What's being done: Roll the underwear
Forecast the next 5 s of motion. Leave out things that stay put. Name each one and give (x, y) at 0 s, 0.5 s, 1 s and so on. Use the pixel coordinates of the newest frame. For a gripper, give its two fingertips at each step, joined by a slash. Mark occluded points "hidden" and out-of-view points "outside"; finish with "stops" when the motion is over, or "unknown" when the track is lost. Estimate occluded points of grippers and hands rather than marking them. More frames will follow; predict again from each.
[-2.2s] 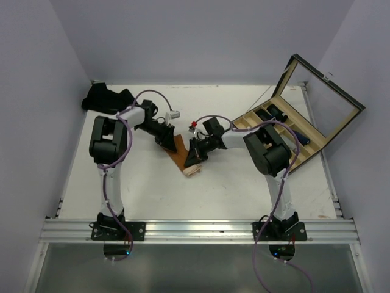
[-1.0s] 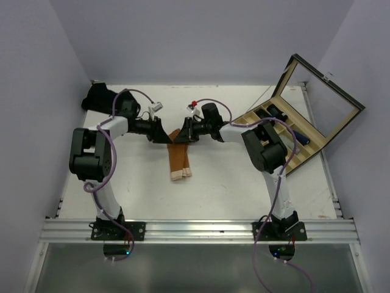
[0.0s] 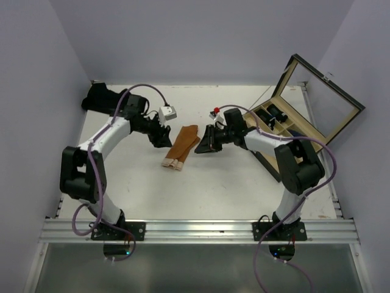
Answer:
robot's left gripper: (169, 137)/(172, 146) (177, 153)/(174, 164) (180, 161)/(175, 168) (179, 166)/(174, 171) (174, 166)/(174, 167) (180, 167)/(180, 167) (177, 164)/(177, 164) (175, 148)/(177, 155) (182, 153)/(183, 169) (183, 150)/(186, 166) (179, 156)/(183, 171)
robot's right gripper: (195, 151)/(197, 151) (188, 159)/(189, 160) (180, 163)/(181, 163) (179, 164)/(180, 165) (179, 164)/(180, 165) (180, 165)/(181, 166) (182, 164)/(183, 165) (194, 140)/(197, 141) (196, 139)/(201, 141) (196, 139)/(197, 140) (197, 139)/(197, 139)

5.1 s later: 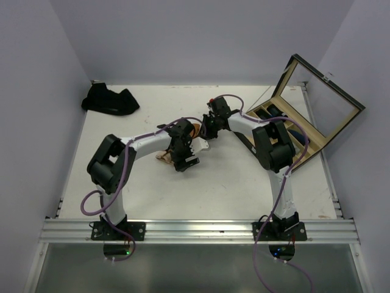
robot's left gripper: (179, 156)/(183, 171) (178, 154)/(182, 170) (174, 161)/(179, 177) (174, 162)/(178, 178) (179, 164)/(182, 180) (173, 135)/(176, 140) (163, 153)/(164, 154) (167, 161)/(168, 163) (161, 146)/(171, 158) (151, 125)/(164, 137) (149, 137)/(158, 149)
robot's right gripper: (197, 139)/(197, 139) (197, 139)/(197, 139) (197, 139)/(197, 139) (199, 134)/(199, 134) (200, 132)/(200, 132) (199, 131)/(205, 132) (193, 137)/(193, 137) (182, 147)/(182, 147) (183, 160)/(183, 160) (192, 140)/(194, 140) (166, 159)/(167, 158)

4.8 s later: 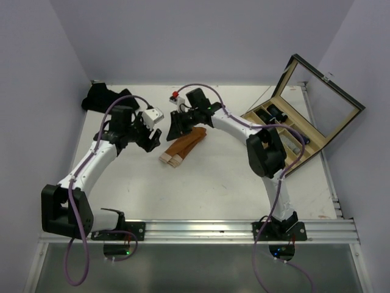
brown underwear with beige waistband: (183, 146) (189, 152) (192, 154) (191, 155) (191, 158) (191, 160) (190, 160) (189, 160) (188, 163) (186, 166) (184, 166)
robot's left gripper: (150, 132)/(160, 143) (152, 149)/(156, 161) (167, 169)/(166, 181) (178, 167)/(175, 176) (183, 176)/(180, 183) (182, 178)/(177, 187) (184, 176)/(180, 183) (183, 183)/(183, 183) stops
robot's right gripper: (168, 140)/(169, 139) (176, 167)/(177, 167) (186, 165)/(187, 163) (183, 169)/(185, 169) (184, 175)/(184, 175) (183, 166)/(184, 166) (184, 174)/(185, 174) (187, 166)/(189, 165) (206, 150)/(209, 145) (195, 189)/(196, 176) (187, 193)/(186, 178)

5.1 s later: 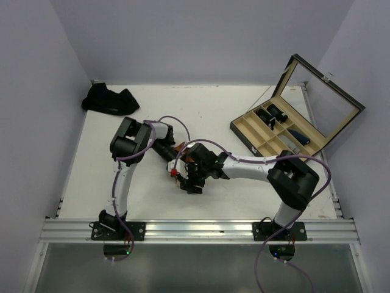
brown underwear with beige waistband: (184, 166) (182, 166) (180, 166) (178, 167) (178, 167) (179, 166) (184, 159) (187, 160) (184, 171) (181, 176) (180, 177)
robot's left gripper: (184, 183)/(185, 183) (182, 184)/(183, 183) (164, 155)/(166, 160) (168, 179)/(168, 189) (173, 180)/(172, 189) (174, 178)/(172, 185) (178, 178)/(178, 178) (182, 175)/(182, 175) (181, 186)/(181, 186) (179, 187)/(179, 187) (178, 188)/(178, 188)
robot's right gripper: (188, 192)/(187, 179) (186, 186)/(186, 185) (180, 184)/(180, 183) (178, 183)/(178, 183) (177, 182)/(178, 183) (177, 182)/(178, 183) (182, 170)/(188, 172) (204, 146)/(208, 144) (194, 169)/(195, 160) (186, 189)/(185, 178) (181, 188)/(181, 186)

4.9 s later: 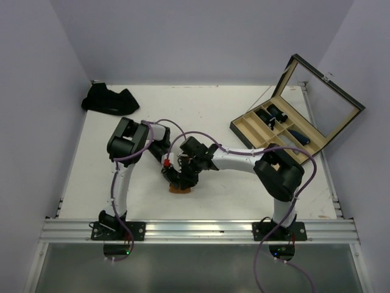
brown underwear with beige waistband: (180, 177) (177, 176) (174, 176) (174, 175) (177, 174) (181, 172) (181, 173) (178, 177) (174, 179) stops
robot's left gripper: (178, 188)/(179, 188) (162, 154)/(164, 157) (157, 166)/(158, 176) (171, 182)/(169, 193) (171, 187)/(171, 187) (178, 181)/(178, 182) (180, 182)/(180, 182) (179, 184)/(179, 184) (175, 177)/(175, 180) (151, 151)/(154, 159) (167, 178)/(166, 187)
robot's right gripper: (181, 188)/(181, 186) (176, 187)/(175, 187) (175, 185)/(175, 185) (175, 185)/(175, 185) (177, 183)/(178, 183) (202, 150)/(207, 146) (189, 178)/(189, 169) (184, 187)/(181, 177) (179, 185)/(179, 184) (172, 182)/(173, 182) (173, 183)/(174, 183)

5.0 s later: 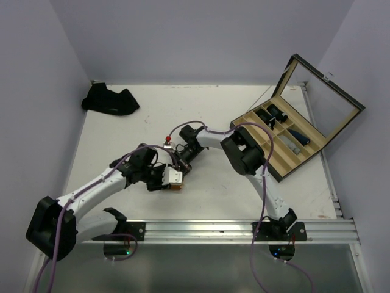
brown underwear with beige waistband: (172, 179) (174, 179) (182, 175) (185, 176) (182, 181) (178, 181) (174, 179) (175, 180) (177, 181) (177, 183) (178, 187)
robot's left gripper: (167, 179)/(166, 188) (170, 184)/(170, 185) (178, 179)/(178, 180) (183, 180)/(183, 180) (181, 183)/(182, 184) (175, 181)/(177, 182) (147, 143)/(152, 149) (167, 176)/(167, 187) (172, 180)/(172, 186) (177, 178)/(177, 182) (185, 174)/(185, 178)
robot's right gripper: (173, 183)/(174, 184) (175, 180)/(178, 181) (206, 141)/(210, 139) (197, 174)/(198, 165) (187, 185)/(185, 174) (181, 183)/(181, 182) (175, 177)/(175, 176) (177, 179)/(177, 178) (178, 179)/(178, 179) (182, 170)/(185, 167) (217, 130)/(221, 125)

